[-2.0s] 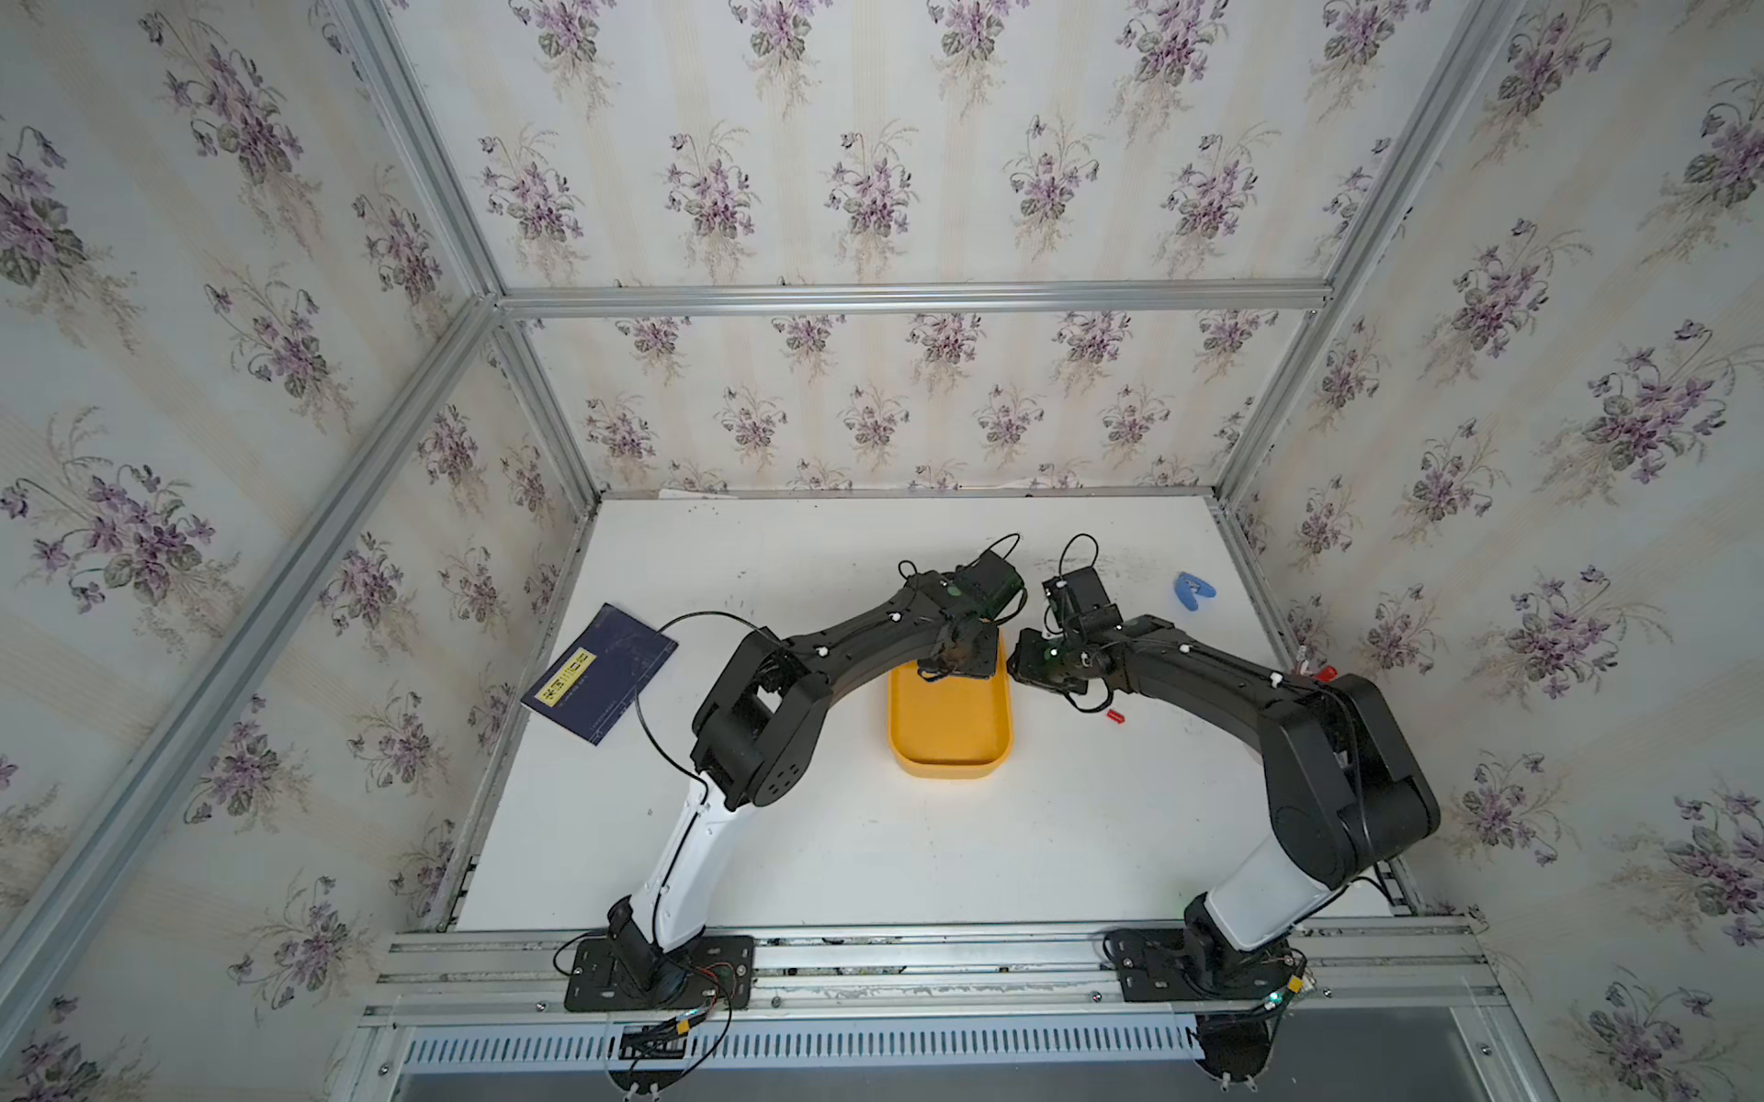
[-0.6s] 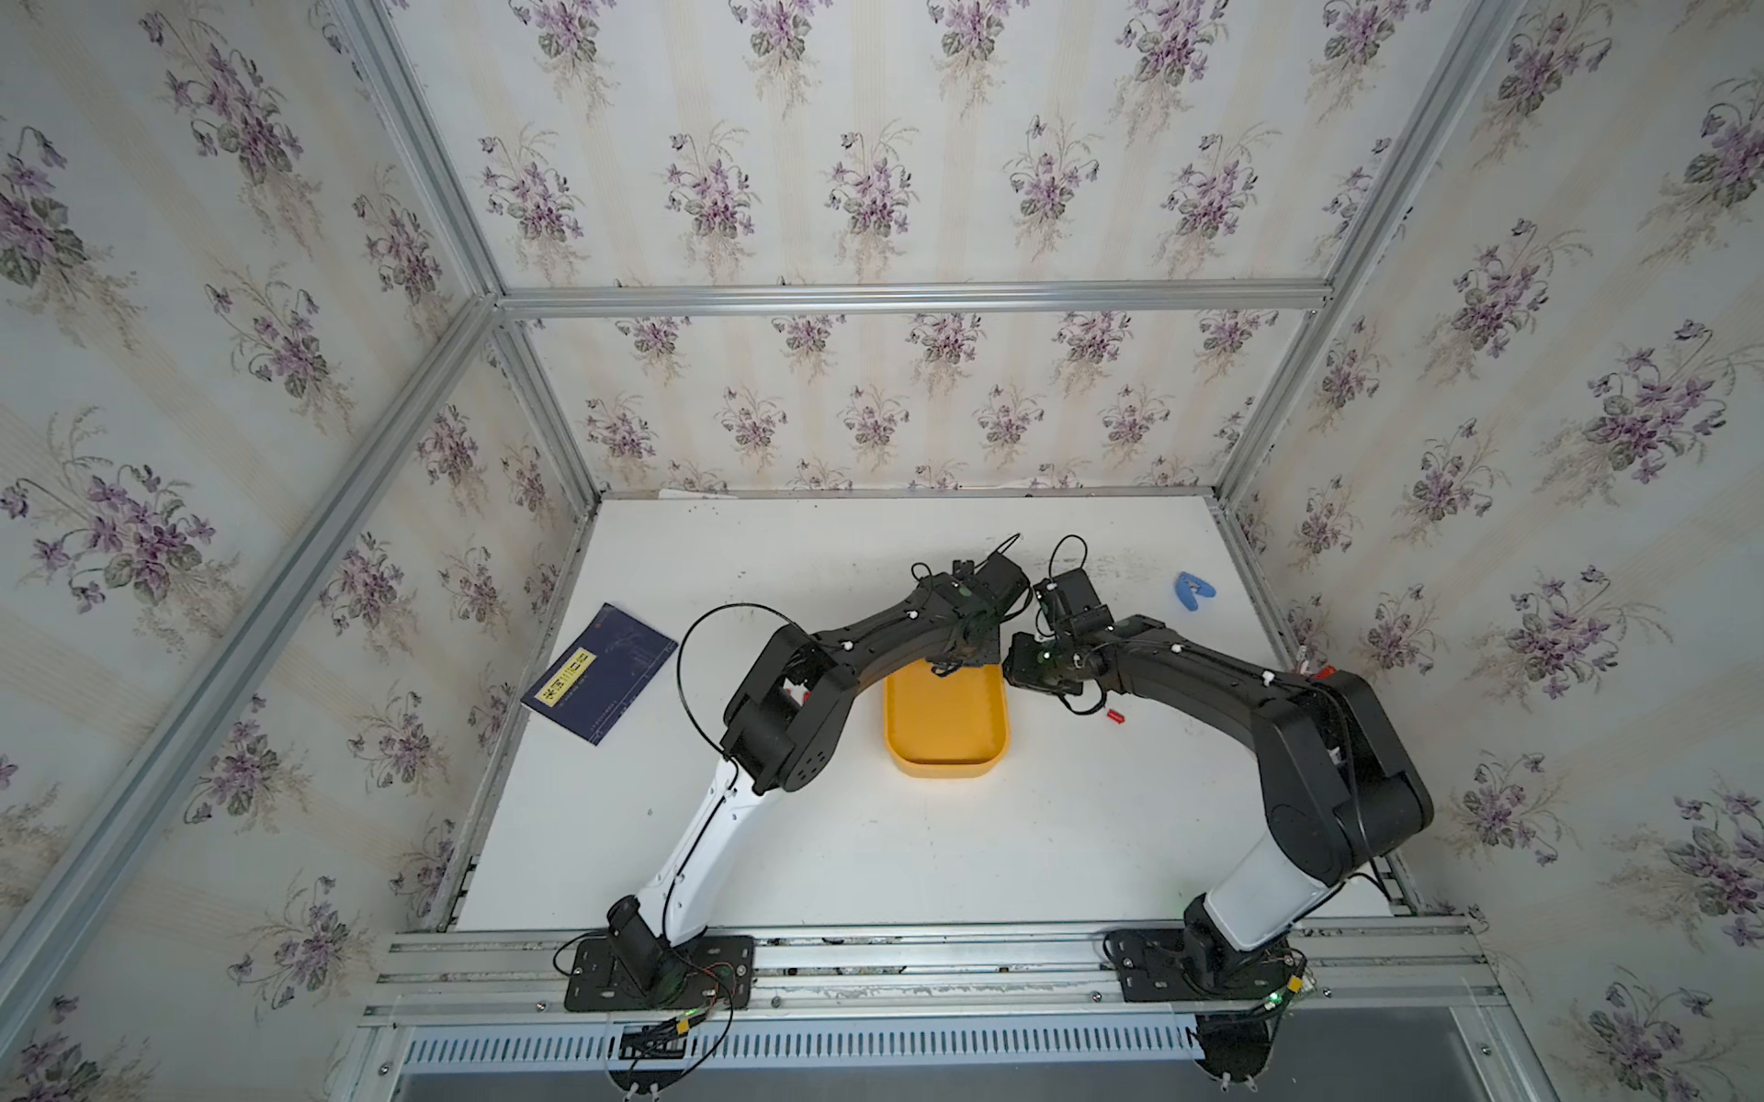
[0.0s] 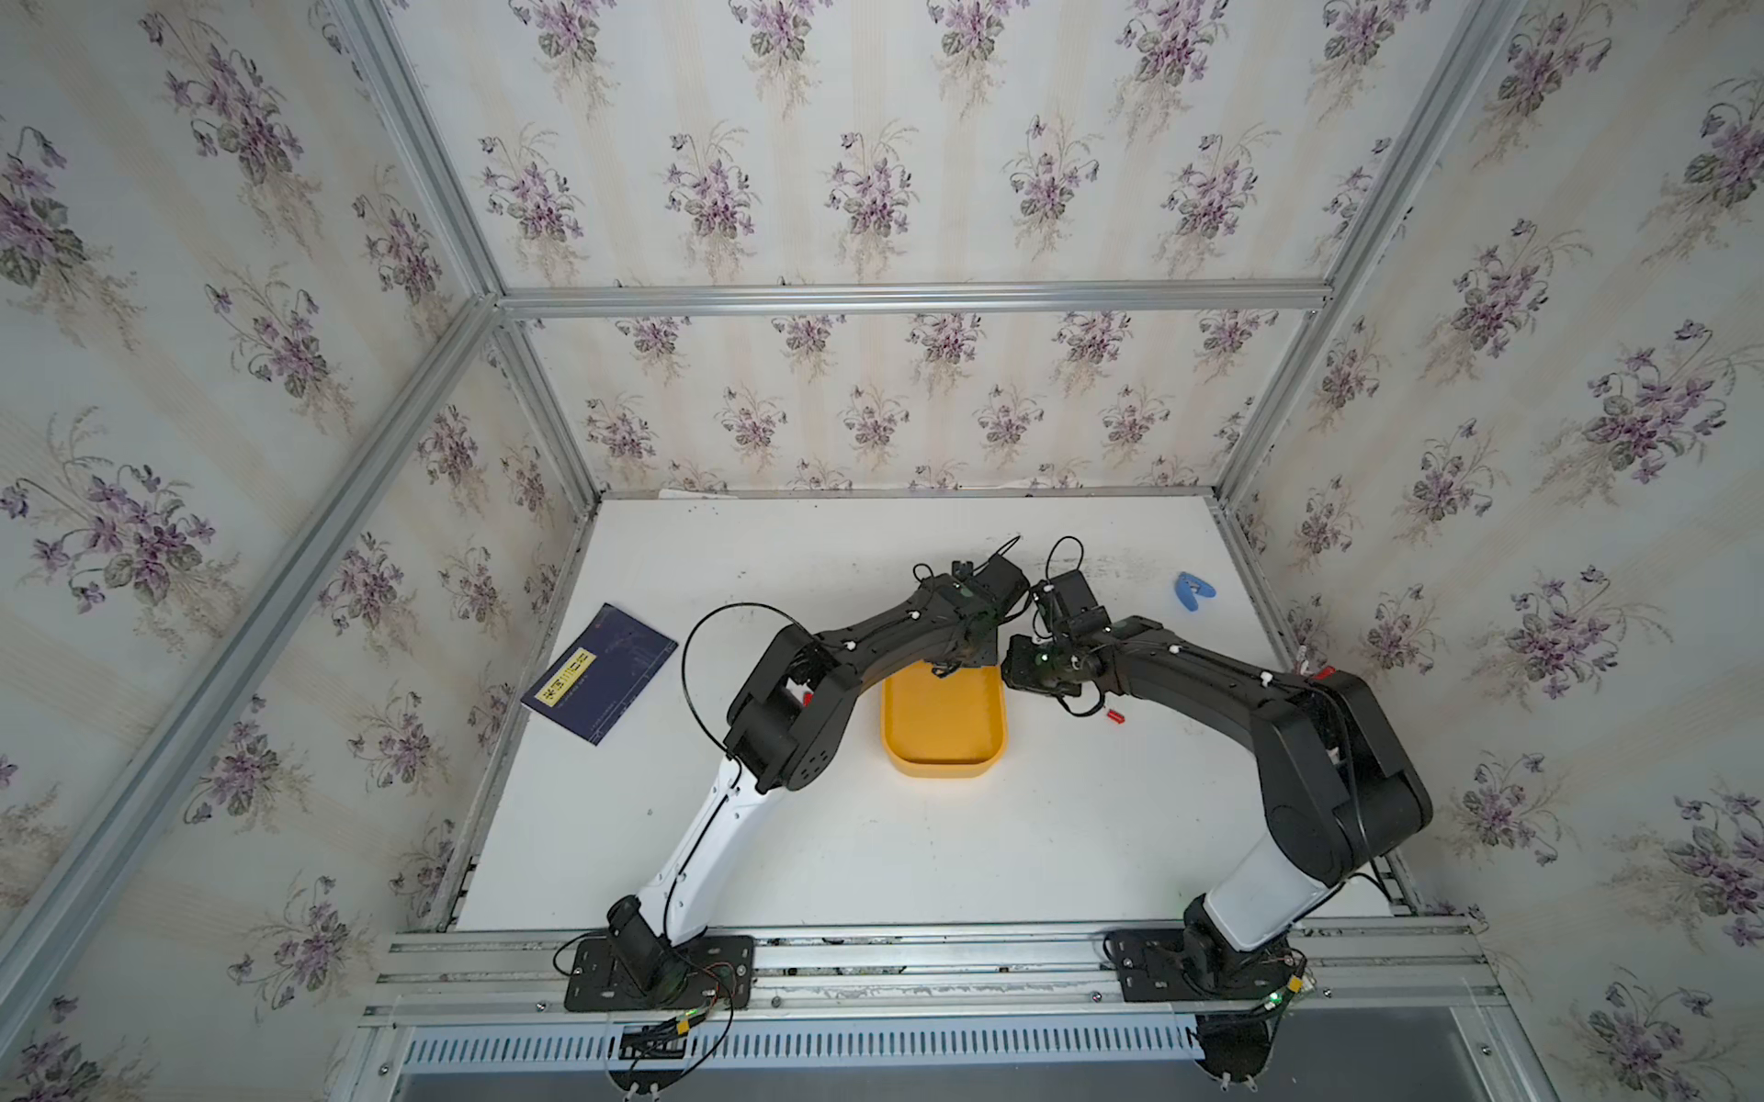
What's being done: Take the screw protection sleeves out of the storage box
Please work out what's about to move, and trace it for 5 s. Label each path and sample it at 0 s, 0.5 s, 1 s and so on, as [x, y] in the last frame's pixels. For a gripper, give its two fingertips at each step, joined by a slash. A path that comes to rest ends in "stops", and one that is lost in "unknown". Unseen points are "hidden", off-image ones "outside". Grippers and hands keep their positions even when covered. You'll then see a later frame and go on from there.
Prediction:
robot's left gripper: [954, 651]/[964, 651] [950, 648]/[960, 649] [926, 652]/[938, 653] [843, 692]/[855, 694] [839, 690]/[851, 692] [808, 675]/[829, 675] [738, 684]/[763, 679] [743, 673]/[766, 667] stops

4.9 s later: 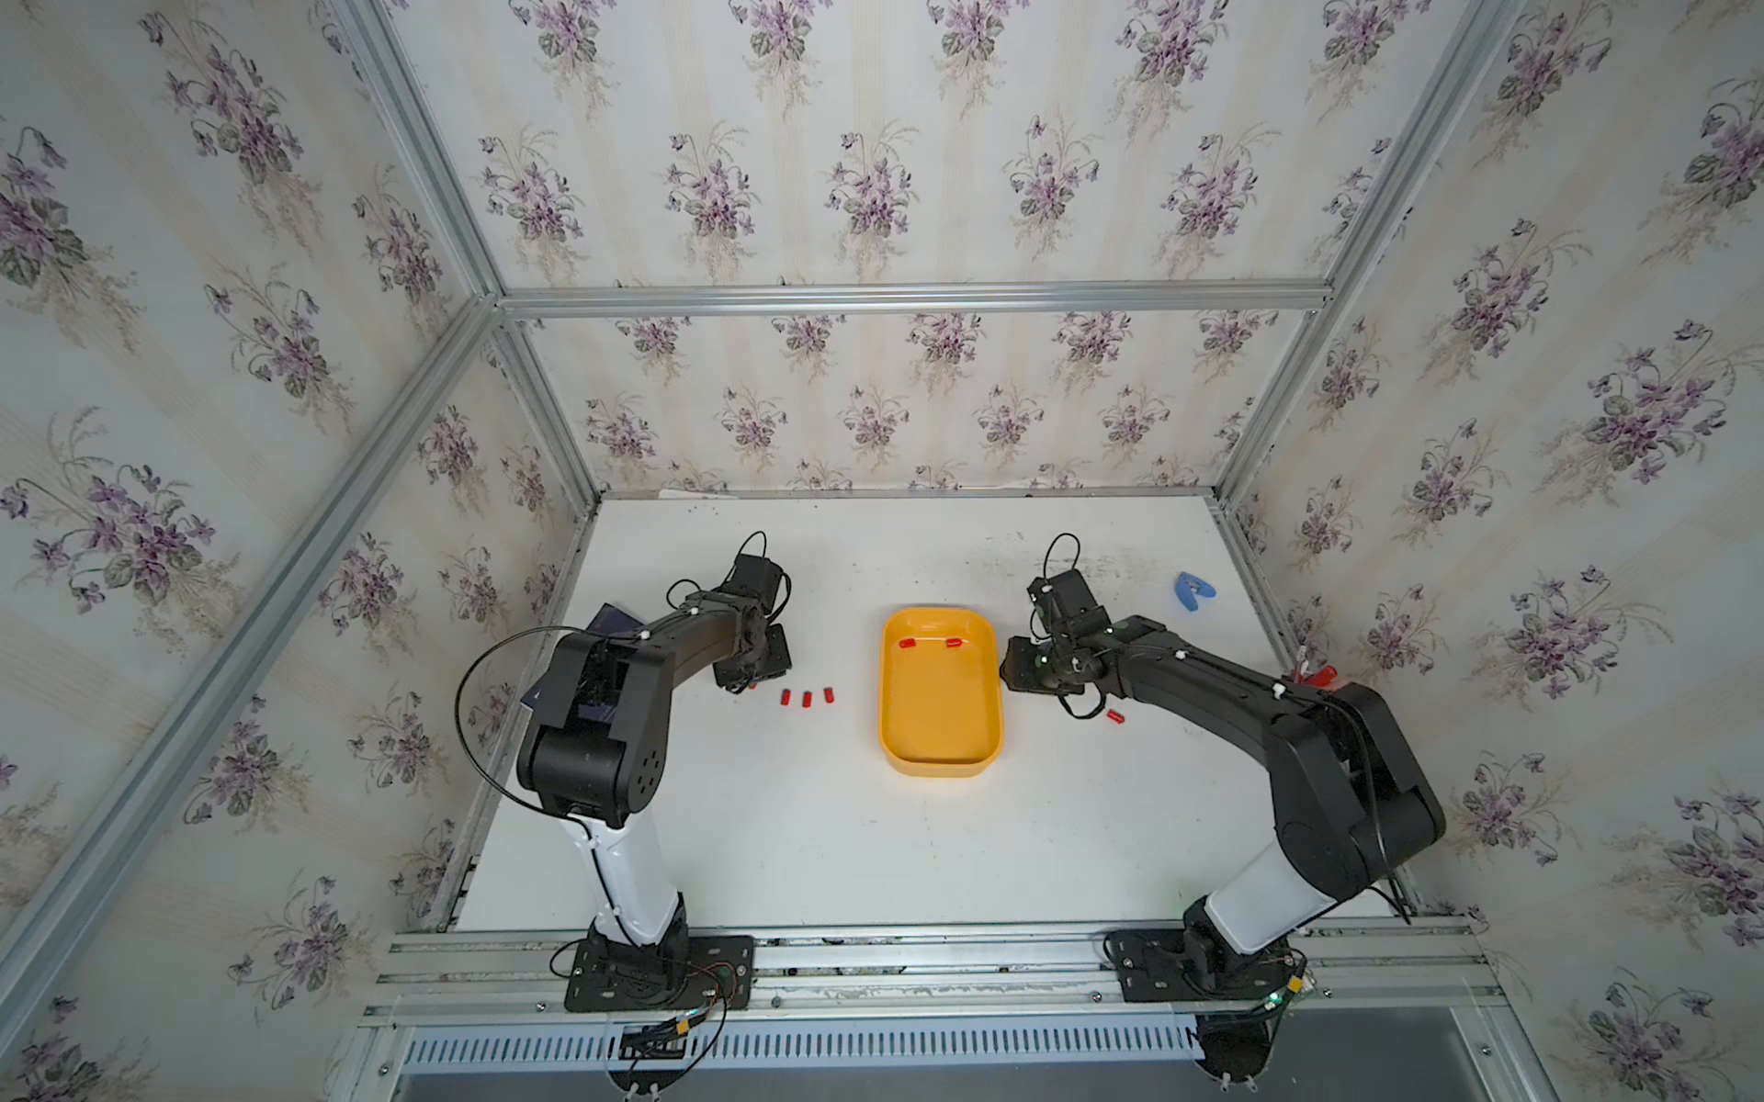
robot's left gripper: [749, 675]/[772, 668] [746, 646]/[772, 639] [751, 644]/[778, 636] [774, 666]/[802, 658] [808, 681]/[836, 674] [811, 684]/[839, 677] [812, 685]/[839, 679] [813, 687]/[841, 680] [814, 690]/[842, 684] [816, 692]/[844, 686] [836, 656]/[868, 657]
robot's right gripper: [1002, 672]/[1023, 675] [982, 638]/[1004, 639] [919, 645]/[939, 642] [909, 647]/[930, 646] [906, 649]/[932, 648] [901, 646]/[926, 645] [900, 642]/[924, 641] [896, 635]/[913, 633] [901, 642]/[917, 640] [922, 689]/[938, 680] [929, 662]/[947, 651]

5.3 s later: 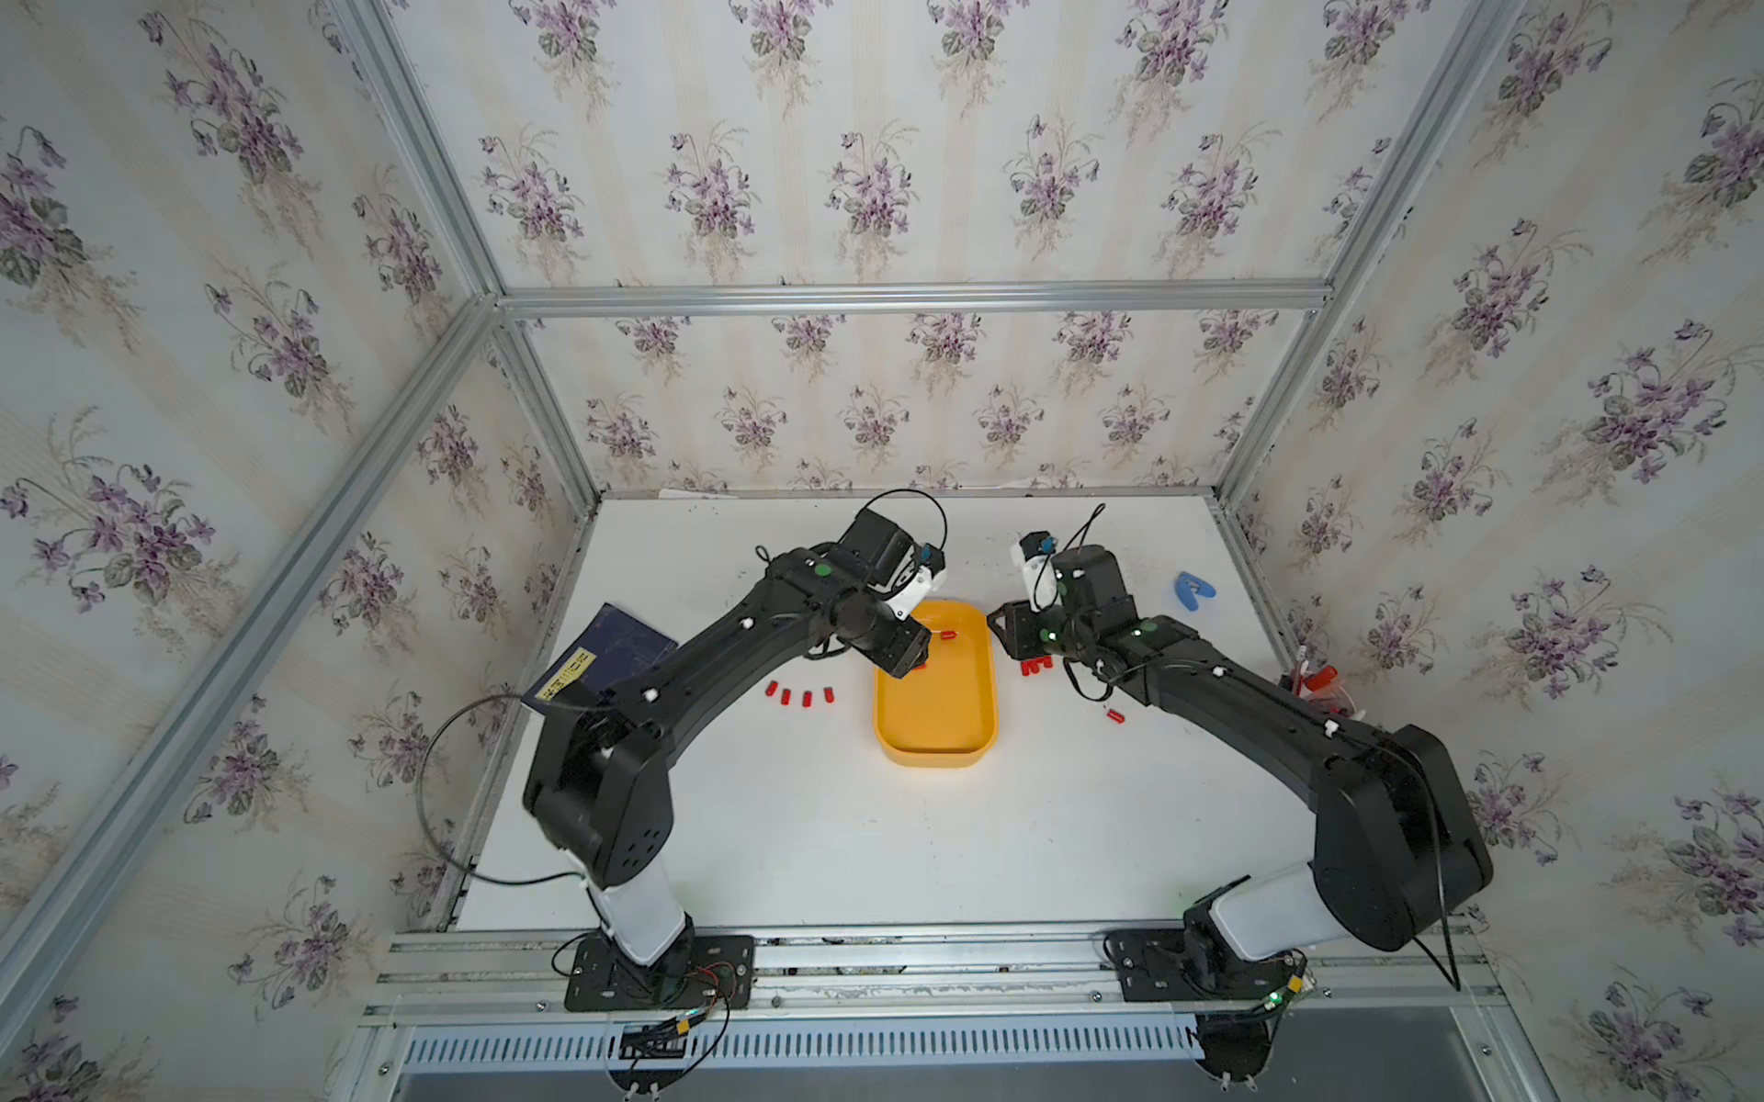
robot's left gripper: [894, 638]/[922, 657] [919, 648]/[933, 675] [911, 657]/[923, 685] [912, 655]/[923, 681] [913, 660]/[921, 678] [917, 660]/[922, 670] [917, 629]/[924, 638] [855, 607]/[871, 612] [903, 640]/[931, 657] [910, 650]/[932, 668] [910, 660]/[928, 675]
robot's right gripper: [985, 622]/[1006, 618] [1007, 642]/[1028, 641] [1015, 647]/[1035, 645] [1012, 656]/[1033, 654] [1013, 663]/[1033, 661] stops

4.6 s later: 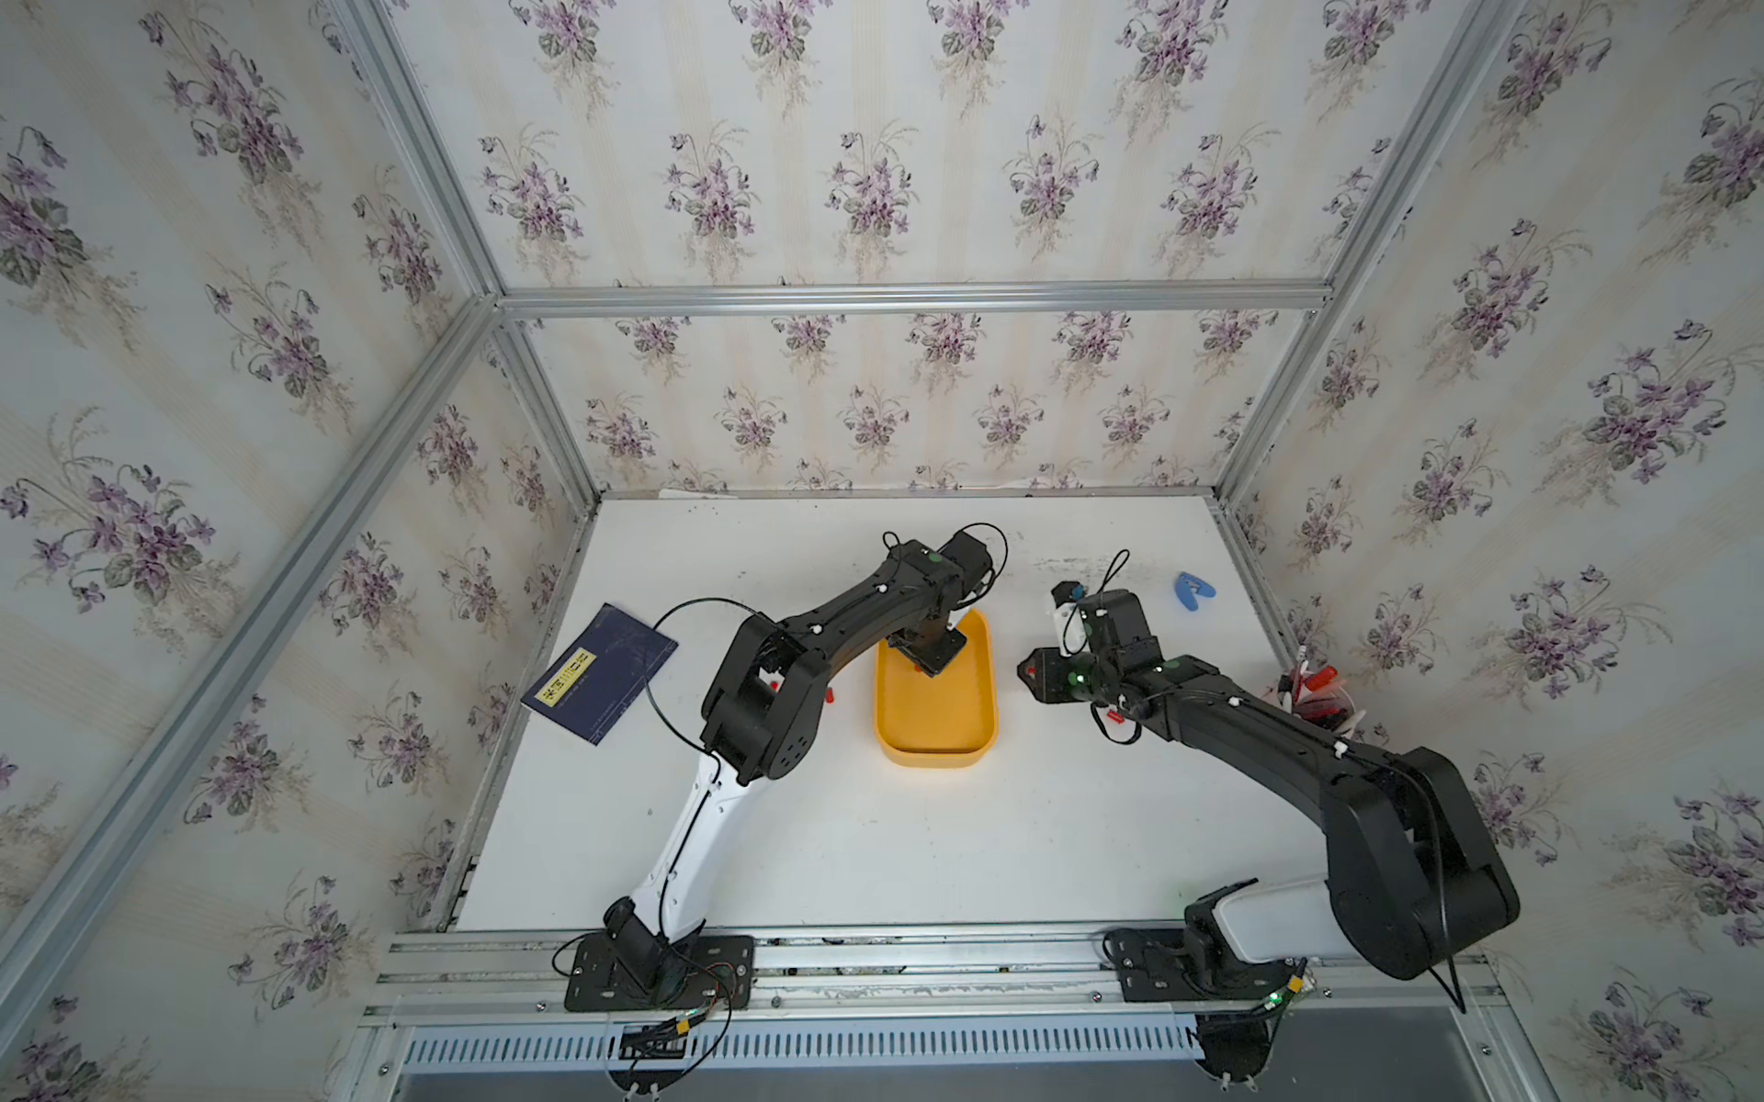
robot's left gripper: [911, 649]/[932, 667] [911, 661]/[926, 674] [916, 664]/[922, 669] [925, 635]/[930, 638] [848, 639]/[858, 640] [842, 687]/[850, 688] [842, 702]/[850, 702] [838, 693]/[858, 695] [840, 648]/[865, 649] [865, 657]/[895, 659] [859, 677]/[889, 680]
robot's right gripper: [1020, 670]/[1040, 669] [1021, 672]/[1042, 671] [1021, 673]/[1042, 672] [1022, 671]/[1043, 670] [1024, 671]/[1045, 670] [1026, 675]/[1047, 674] [1025, 677]/[1046, 676] [1026, 679]/[1046, 678] [1024, 666]/[1045, 665] [975, 635]/[995, 633] [978, 638]/[999, 637]

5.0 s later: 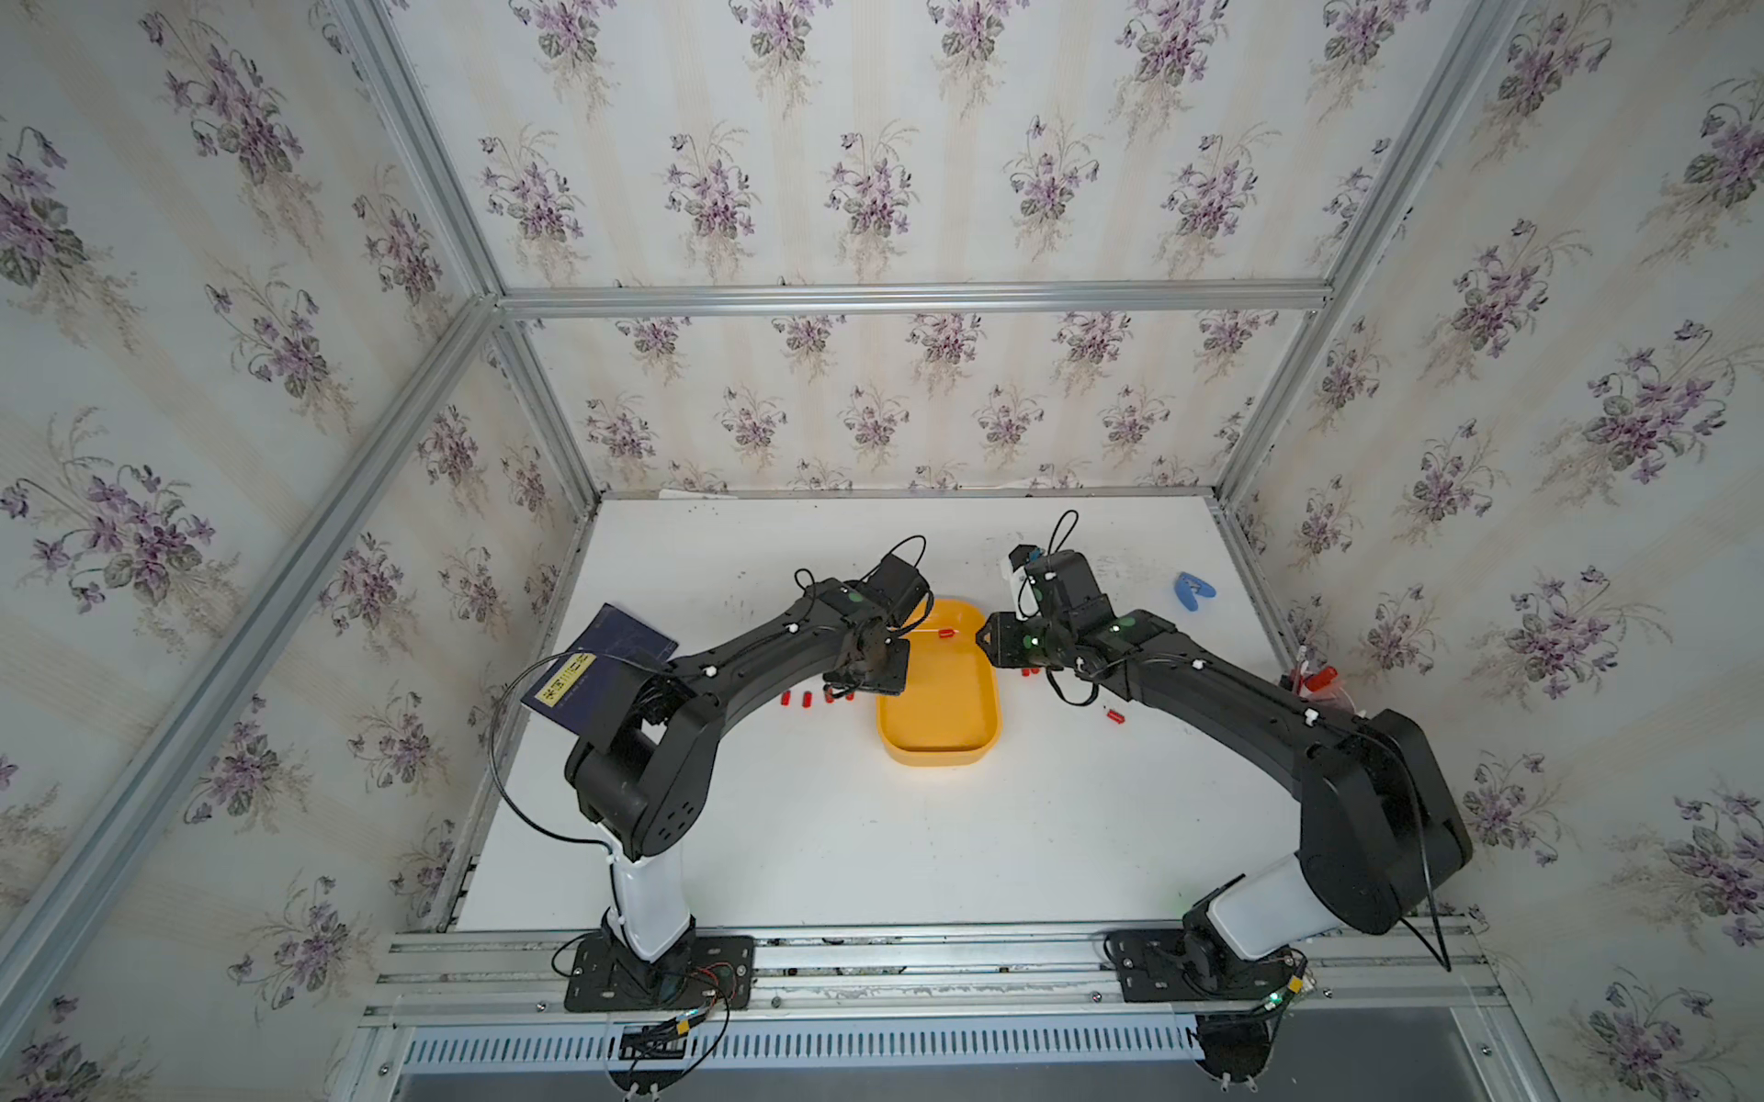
small red sleeve: [945, 634] [964, 656] [976, 669] hidden hidden hidden hidden hidden hidden hidden hidden
robot's left gripper: [859, 677]/[889, 680] [886, 666]/[889, 667] [889, 672]/[892, 672] [869, 668]/[903, 673] [844, 639]/[893, 640] [799, 662]/[849, 662] stops
robot's right gripper: [978, 638]/[999, 637] [981, 649]/[1002, 648] [977, 655]/[998, 653] [965, 664]/[987, 661] [947, 660]/[968, 648] [961, 652]/[980, 636] [975, 656]/[993, 639] stops

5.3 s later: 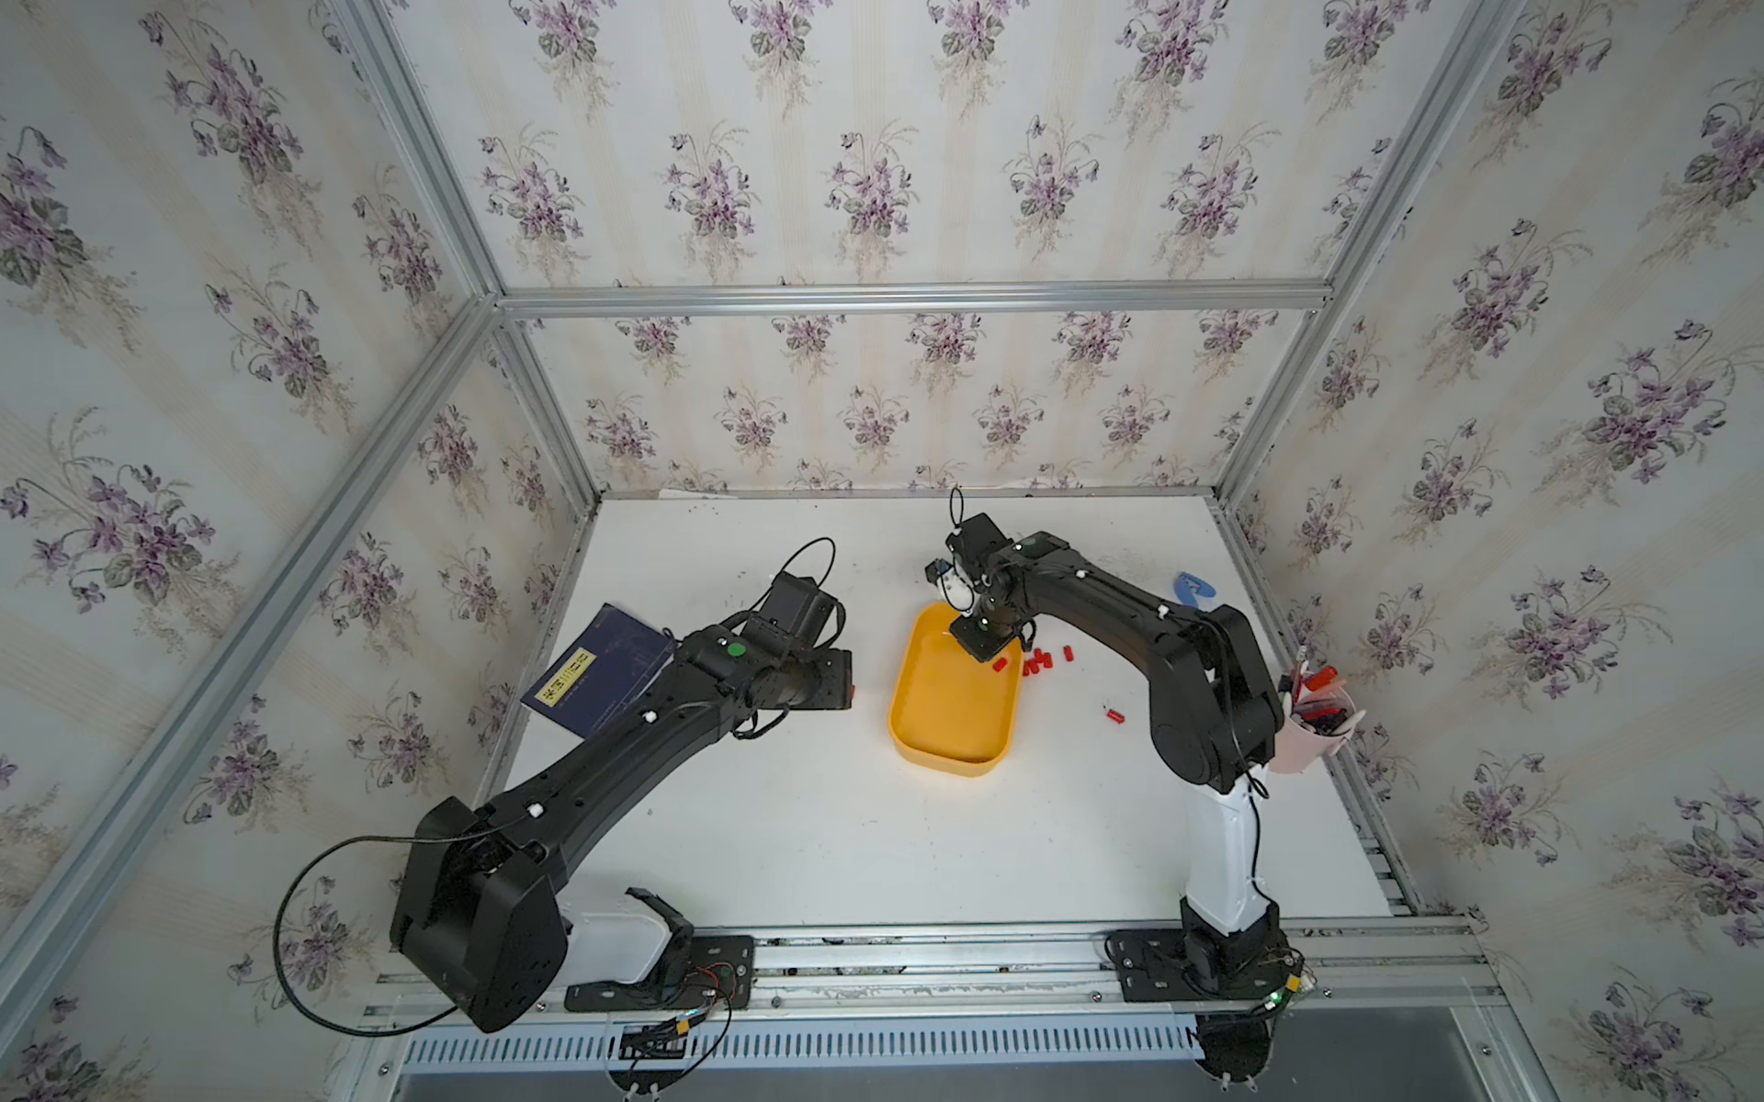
small red sleeve: [998, 664] [998, 664] [1002, 664] [990, 651] [954, 646] hidden [915, 664] hidden hidden hidden hidden
robot's left gripper: [802, 684]/[849, 683] [863, 654]/[905, 660] [905, 661]/[921, 665] [911, 670]/[913, 671] [916, 673]/[919, 673] [892, 679]/[905, 680] [877, 663]/[911, 663] [806, 636]/[855, 633] [784, 651]/[834, 647] stops
robot's right gripper: [972, 651]/[983, 642] [1008, 615]/[1030, 613] [1016, 632]/[1039, 633] [1018, 640]/[1041, 640] [1021, 639]/[1044, 640] [979, 651]/[1000, 652] [945, 660]/[967, 660] [923, 672]/[944, 661] [913, 674]/[932, 660] [909, 674]/[927, 660] [906, 661]/[914, 654]

